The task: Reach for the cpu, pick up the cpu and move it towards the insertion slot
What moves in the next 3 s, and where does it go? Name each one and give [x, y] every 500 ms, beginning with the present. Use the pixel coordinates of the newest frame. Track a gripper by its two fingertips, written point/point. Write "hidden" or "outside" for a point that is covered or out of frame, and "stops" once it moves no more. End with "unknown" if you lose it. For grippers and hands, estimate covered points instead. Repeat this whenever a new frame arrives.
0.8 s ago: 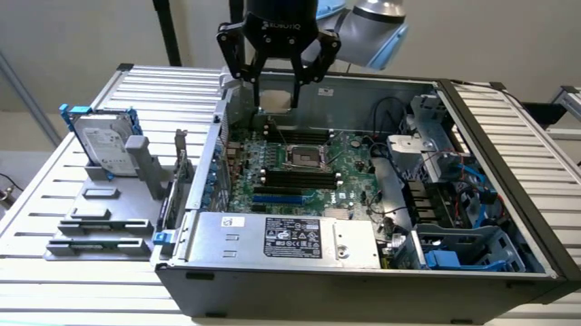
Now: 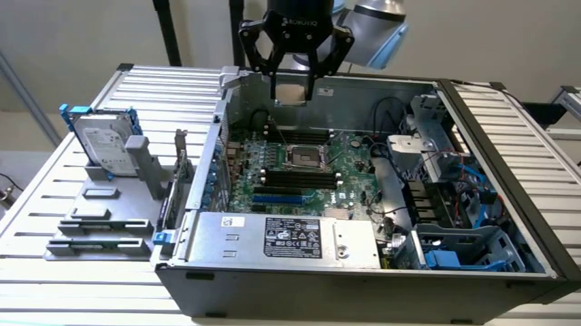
square CPU chip: [290, 95] [298, 91] [303, 91] [309, 92] [315, 93] stops
gripper: [309, 102]/[279, 101] [314, 98]/[285, 97] [319, 97]/[291, 95] [324, 98]/[297, 96] [329, 99]/[302, 97] stops

